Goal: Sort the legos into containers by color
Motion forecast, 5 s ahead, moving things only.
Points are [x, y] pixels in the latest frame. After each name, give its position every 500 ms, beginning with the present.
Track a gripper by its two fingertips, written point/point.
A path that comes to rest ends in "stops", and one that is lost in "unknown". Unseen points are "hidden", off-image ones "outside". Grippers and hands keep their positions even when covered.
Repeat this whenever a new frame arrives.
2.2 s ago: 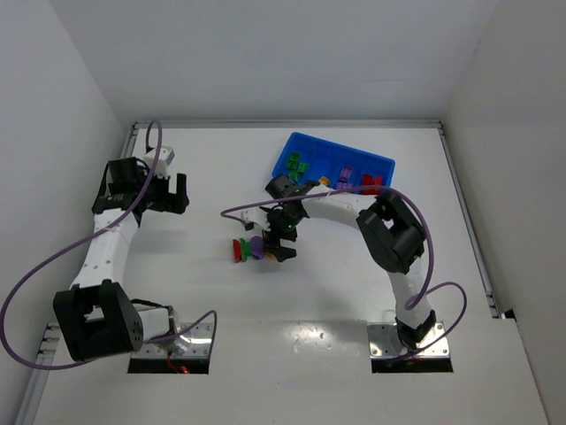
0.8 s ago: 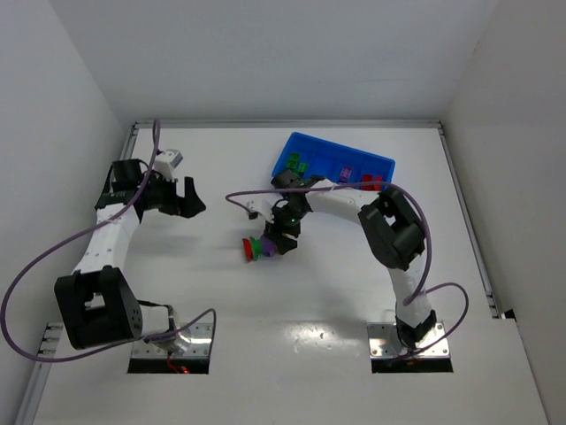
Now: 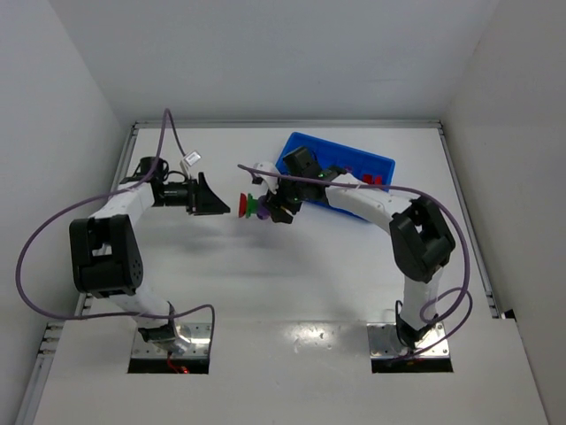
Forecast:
red rounded lego: [242, 205] [234, 205] [230, 205] [229, 205] [224, 203] [241, 193] [299, 164] [361, 170] [378, 179] [375, 182] hidden
long flat green lego: [249, 205] [241, 205] [236, 206] [236, 206] [272, 189] [305, 182] [331, 203] [354, 225] [366, 230] [366, 230] [338, 206]
small green lego brick: [254, 206] [245, 206] [241, 206] [241, 206] [276, 191] [309, 184] [336, 205] [359, 227] [370, 232] [371, 232] [342, 208]
purple rounded lego: [263, 207] [255, 206] [251, 207] [250, 207] [285, 194] [317, 189] [344, 210] [368, 232] [378, 237] [378, 237] [351, 212]
robot's left gripper: [224, 212]/[230, 210] [226, 210]/[232, 207] [228, 209]/[231, 207] [229, 208]/[231, 207] [219, 208]/[222, 207] [232, 202]/[237, 204] [298, 149]/[304, 153] [367, 173]/[372, 177] [373, 179]/[378, 183] [365, 169]/[379, 179] [305, 138]/[315, 143]
robot's right gripper: [274, 219]/[280, 201] [266, 218]/[272, 200] [262, 218]/[267, 200] [262, 219]/[268, 200] [294, 204]/[303, 187] [326, 199]/[339, 184] [355, 222]/[370, 207] [378, 251]/[392, 233] [389, 253]/[405, 236] [389, 253]/[405, 236] [369, 237]/[382, 220]

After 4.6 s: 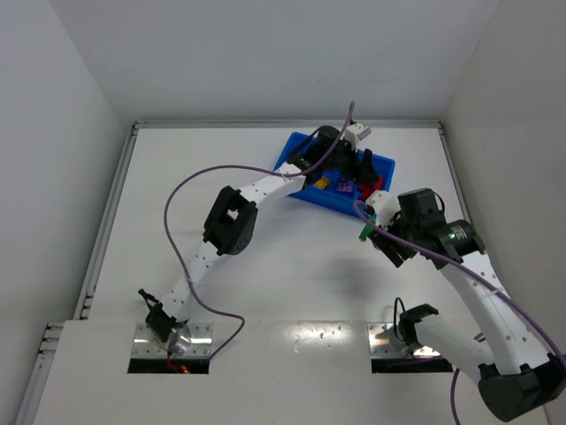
long flat green lego: [366, 230] [330, 199] [301, 178] [286, 174] [274, 173] [262, 172] [253, 174] [237, 174] [230, 174] [233, 177] [240, 178]
small green lego brick: [371, 232] [334, 201] [306, 179] [290, 176] [279, 174] [268, 172] [259, 174] [243, 173] [236, 173] [238, 176] [246, 178]
purple rounded lego: [378, 237] [343, 205] [316, 183] [301, 179] [290, 176] [279, 173] [270, 174] [253, 173] [246, 173] [249, 176] [257, 178]
robot's left gripper: [364, 167]/[378, 177] [284, 133]/[292, 138] [280, 176]/[283, 175] [284, 172]/[285, 170] [289, 177]/[290, 176] [280, 179]/[282, 178] [264, 174]/[267, 173] [240, 170]/[246, 170] [237, 172]/[243, 173] [238, 175]/[244, 176] [246, 178]/[250, 179]
robot's right gripper: [389, 252]/[405, 236] [360, 231]/[373, 214] [317, 190]/[326, 172] [308, 193]/[317, 175] [302, 193]/[310, 173] [312, 201]/[321, 182] [311, 205]/[320, 187] [305, 171]/[317, 158] [314, 177]/[326, 167] [308, 179]/[322, 167] [301, 158]/[307, 153]

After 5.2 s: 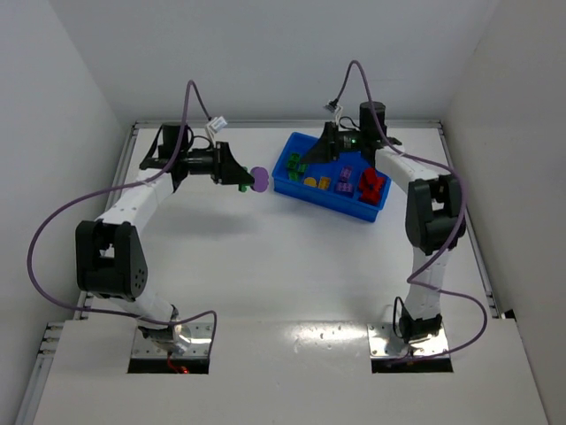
long flat green lego: [242, 179] [251, 174] [255, 171] [258, 168] [259, 167] [262, 165] [264, 167] [264, 168] [260, 166] [256, 161] [268, 156]
small green lego brick: [249, 179] [257, 174] [262, 171] [264, 168] [265, 167] [268, 165] [269, 167] [270, 168] [278, 165] [291, 161] [316, 157]
purple rounded lego: [259, 179] [268, 175] [272, 172] [274, 168] [276, 167] [279, 167] [280, 168] [282, 169] [290, 166] [301, 162] [327, 159]
robot's left gripper: [251, 178]/[255, 179] [261, 174]/[263, 175] [266, 172]/[267, 174] [268, 166]/[270, 168] [269, 168]/[272, 171] [266, 168]/[269, 171] [265, 168]/[267, 169] [263, 167]/[265, 169] [263, 167]/[264, 169] [253, 161]/[254, 163] [271, 146]/[276, 147]
robot's right gripper: [299, 161]/[301, 160] [286, 166]/[282, 164] [280, 170]/[275, 167] [273, 174]/[271, 173] [274, 173]/[272, 172] [278, 173]/[277, 172] [279, 174]/[277, 173] [279, 176]/[278, 175] [280, 175]/[279, 174] [301, 166]/[300, 166] [327, 159]/[327, 158]

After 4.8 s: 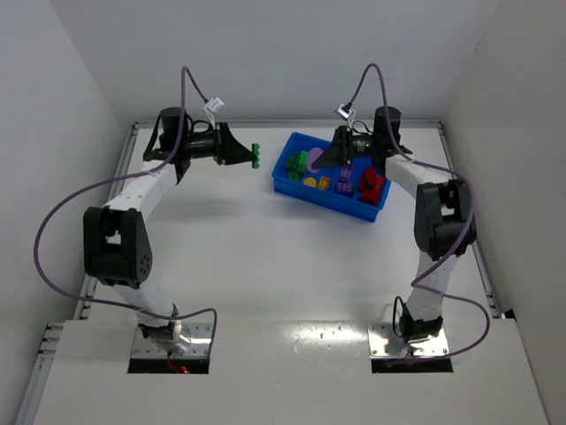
long flat green lego: [256, 156] [290, 157] [294, 166] stops
small green lego brick: [304, 158] [335, 155] [346, 162] [329, 162] [305, 159] [296, 161] [295, 161] [292, 160] [291, 159] [283, 152] [271, 143]
purple rounded lego: [315, 160] [347, 158] [358, 163] [340, 163] [315, 161] [307, 163] [306, 163] [302, 162] [301, 162] [310, 165] [338, 167]
robot's left gripper: [254, 156]/[257, 157] [286, 154]/[292, 155] [283, 155]/[301, 159] [287, 156]/[289, 158] [288, 156]/[291, 160] [288, 158]/[292, 162] [290, 160]/[291, 164] [293, 166]/[293, 168] [291, 164]/[291, 165] [283, 157]/[283, 159] [273, 144]/[275, 145]
robot's right gripper: [313, 165]/[312, 165] [342, 164]/[345, 161] [353, 171]/[358, 169] [337, 169]/[340, 167] [312, 166]/[313, 163] [304, 170]/[304, 167] [302, 169]/[303, 167] [300, 169]/[300, 166] [299, 169]/[299, 166] [308, 172]/[309, 169] [339, 170]/[345, 167]

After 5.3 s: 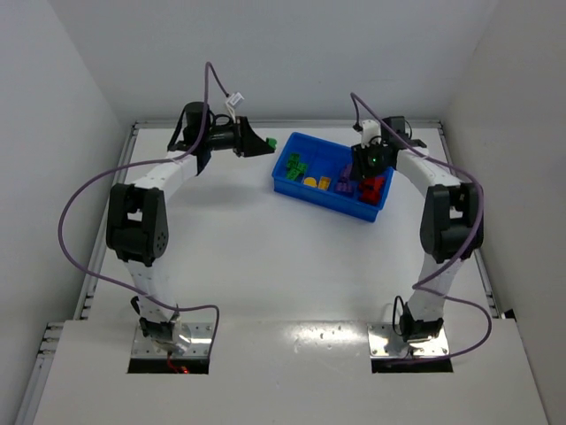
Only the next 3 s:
small green lego brick: [271, 143] [274, 138] [286, 144] [300, 153] [306, 157] stops
robot's left gripper: [270, 148]/[274, 149] [268, 145]/[273, 147] [290, 146]/[298, 149] [283, 147]/[301, 154] [264, 136]/[289, 142] [176, 171]/[205, 170] unknown
robot's right gripper: [351, 178]/[359, 175] [341, 178]/[359, 171] [354, 157]/[376, 148] [364, 164]/[387, 157] [370, 162]/[394, 157] [397, 173]/[422, 174] unknown

